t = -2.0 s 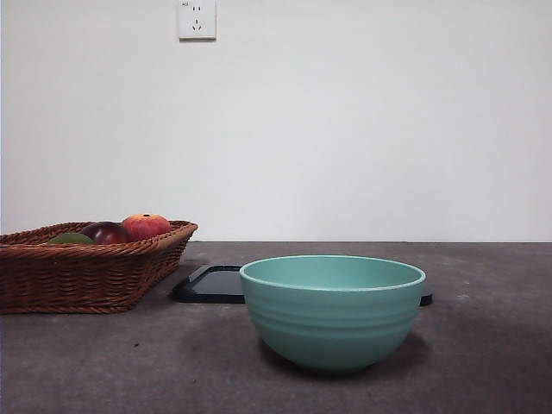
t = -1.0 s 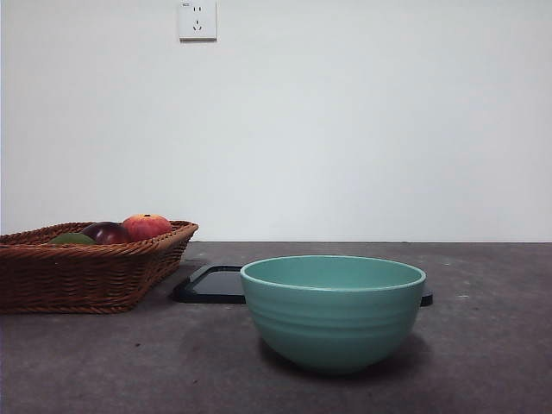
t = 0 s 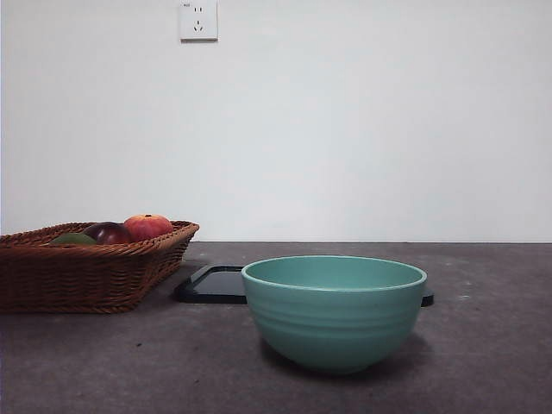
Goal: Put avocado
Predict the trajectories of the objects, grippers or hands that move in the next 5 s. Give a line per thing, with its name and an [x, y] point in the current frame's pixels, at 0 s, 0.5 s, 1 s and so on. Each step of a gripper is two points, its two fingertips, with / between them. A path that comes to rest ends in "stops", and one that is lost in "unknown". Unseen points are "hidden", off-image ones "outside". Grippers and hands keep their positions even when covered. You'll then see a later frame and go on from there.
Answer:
green avocado: [72, 257] [72, 257] [72, 257] [72, 257] [71, 256] [68, 238] [127, 178] [261, 139] [319, 230] [325, 291] [331, 304]
left gripper: outside outside [1, 133]/[53, 109] [21, 224]/[112, 204] [24, 266]/[115, 255] [34, 248]/[102, 245] [98, 186]/[162, 187] [229, 155]/[303, 143] [287, 249]/[363, 244] [295, 305]/[368, 308] [288, 258]/[401, 239]

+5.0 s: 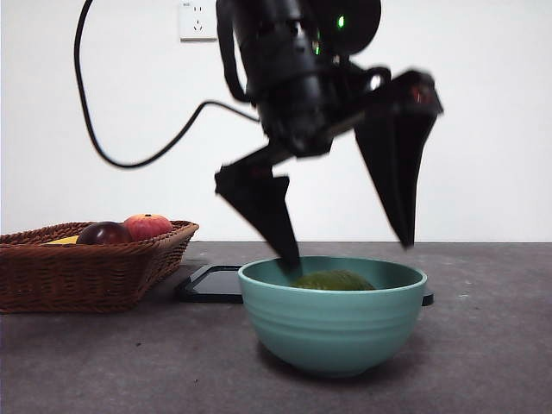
green avocado: [331, 304] [329, 304] [329, 304] [329, 304] [329, 304] [329, 304] [329, 304] [328, 299] [321, 230] [305, 215] [295, 243]
teal bowl: [332, 315] [332, 315] [332, 315] [332, 315] [332, 315] [332, 315] [332, 315] [332, 310] [325, 237] [309, 220] [300, 248]
left gripper: [295, 269]/[409, 248] [129, 0]/[223, 47] outside outside outside outside outside outside outside outside outside
right gripper: outside outside outside outside [420, 0]/[482, 78] [368, 167]/[448, 198] [383, 282]/[452, 285] [392, 299]/[414, 299] [375, 222]/[389, 222] [352, 197]/[375, 196] [341, 202]/[394, 203]

